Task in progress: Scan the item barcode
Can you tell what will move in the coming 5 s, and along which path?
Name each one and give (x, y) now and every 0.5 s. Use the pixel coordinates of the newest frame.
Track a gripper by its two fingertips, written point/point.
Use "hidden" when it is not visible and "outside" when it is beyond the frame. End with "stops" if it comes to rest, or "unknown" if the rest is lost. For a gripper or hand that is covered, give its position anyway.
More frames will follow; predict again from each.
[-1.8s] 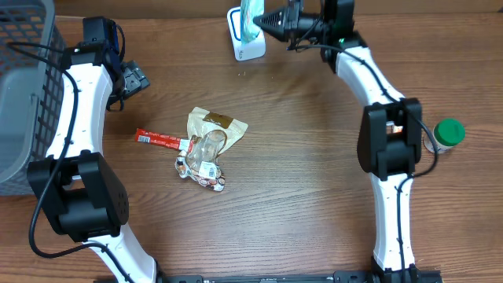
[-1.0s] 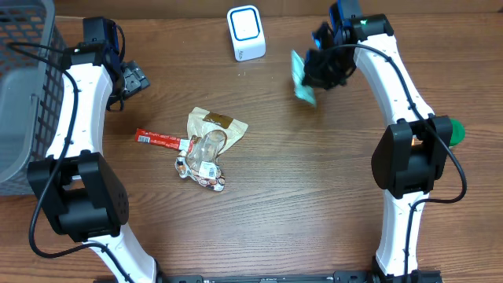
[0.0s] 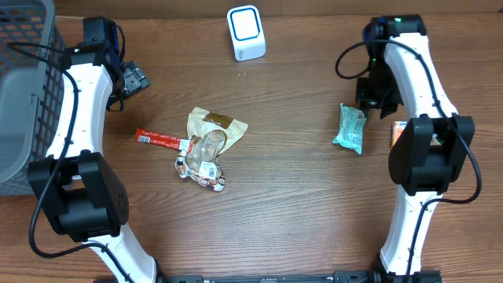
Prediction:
teal packet: (351, 128) (351, 128) (351, 128) (368, 131) (386, 135) (397, 137) stops
beige and clear snack bag: (209, 148) (209, 148) (209, 148) (209, 148) (209, 148) (209, 148) (209, 148) (209, 148) (220, 143) (261, 133) (296, 127)
small orange packet: (403, 136) (403, 136) (403, 136) hidden hidden hidden (423, 139) stops
robot's right gripper: (368, 117)/(381, 117) (338, 102)/(350, 104) (305, 99)/(315, 99) (322, 120)/(332, 120) (375, 130)/(384, 131) (352, 123)/(361, 124) (241, 128)/(261, 125) (208, 132)/(234, 120) (224, 134)/(252, 120) (277, 125)/(308, 112) (302, 114)/(334, 109)

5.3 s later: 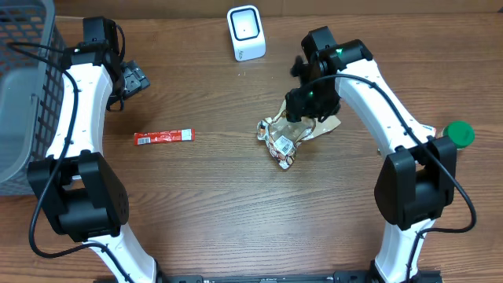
beige and clear snack bag: (296, 128) (294, 128) (285, 127) (289, 129) (288, 129) (286, 129) (286, 128) (286, 127) (285, 128) (283, 131) (281, 135)
robot's right gripper: (289, 120)/(307, 117) (279, 148)/(288, 147) (277, 151)/(284, 150) (269, 126)/(277, 125) (269, 136)/(275, 134) (263, 133)/(273, 131) (280, 111)/(309, 99) (284, 118)/(312, 104) (285, 129)/(311, 114) (287, 129)/(308, 117) (292, 128)/(303, 122)

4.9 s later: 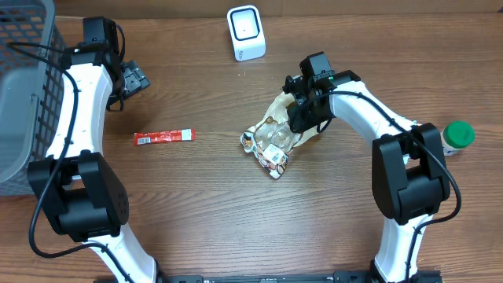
beige and clear snack bag: (281, 134) (279, 138) (277, 140) (274, 131) (264, 105) (252, 80) (251, 94) (249, 88) (248, 83) (245, 86) (243, 86)
robot's left gripper: (102, 107)/(135, 87) (103, 108)/(135, 87) (102, 107)/(135, 87) (102, 108)/(135, 87) (102, 107)/(135, 87) (103, 108)/(135, 87) (102, 107)/(135, 87) (102, 107)/(135, 87) (103, 107)/(135, 87) (102, 104)/(135, 83) (145, 92)/(171, 66)
robot's right gripper: (292, 127)/(303, 121) (287, 134)/(307, 124) (285, 134)/(301, 125) (289, 117)/(292, 115) (284, 95)/(287, 94) (277, 68)/(280, 66) (276, 81)/(279, 78) (275, 81)/(279, 79) (275, 81)/(278, 80) (271, 83)/(275, 83) (267, 86)/(271, 86)

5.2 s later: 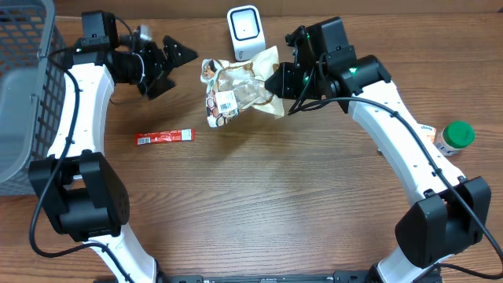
beige and clear snack bag: (242, 86) (252, 79) (253, 79) (256, 84) (256, 84) (262, 86) (277, 87) (281, 85) (275, 87) (284, 87) (288, 83)
robot's left gripper: (174, 82)/(193, 57) (216, 71)/(228, 56) (226, 83)/(255, 77) (192, 78)/(228, 74) (178, 71)/(215, 62) (207, 99)/(243, 92) (233, 108)/(266, 103) (248, 102)/(278, 96) (222, 118)/(255, 110) (243, 119)/(276, 116) (238, 107)/(272, 108)
robot's right gripper: (268, 86)/(272, 86) (279, 80)/(282, 81) (279, 81)/(282, 81) (279, 82)/(282, 83) (279, 82)/(282, 83) (279, 82)/(282, 83) (282, 81)/(285, 82) (284, 79)/(287, 80) (280, 81)/(283, 82) (284, 80)/(287, 81) (285, 78)/(288, 79)

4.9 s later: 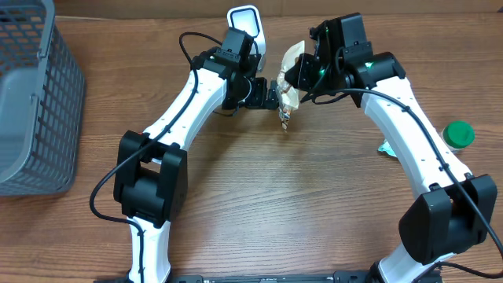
beige and clear snack bag: (290, 84) (281, 79) (272, 74) (262, 50) (253, 20) hidden hidden hidden (232, 2) (228, 4) (226, 6)
robot's left gripper: (246, 104)/(279, 104) (201, 102)/(235, 97) (144, 103)/(175, 88) (137, 103)/(167, 87) stops
robot's right gripper: (287, 77)/(290, 78) (289, 75)/(293, 76) (287, 71)/(290, 71) (274, 52)/(276, 49) outside outside outside (248, 5)/(250, 2) (243, 17)/(244, 14) (238, 25)/(240, 21) (235, 31)/(236, 28)

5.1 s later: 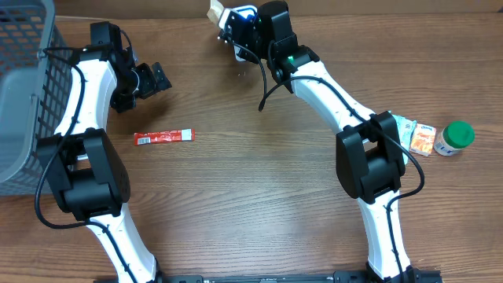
beige and clear snack bag: (226, 6) (226, 6) (236, 10) (279, 52) (348, 140) (352, 139) (356, 137) (357, 133) (359, 130) stops
robot's right gripper: (235, 30)/(236, 27) (234, 30)/(235, 27) (239, 15)/(241, 12) (298, 50)/(301, 48) (350, 112)/(385, 95) (311, 66)/(338, 61) (225, 112)/(237, 96) (189, 141)/(194, 120) (184, 138)/(188, 114) (180, 145)/(184, 121) (186, 151)/(189, 135)

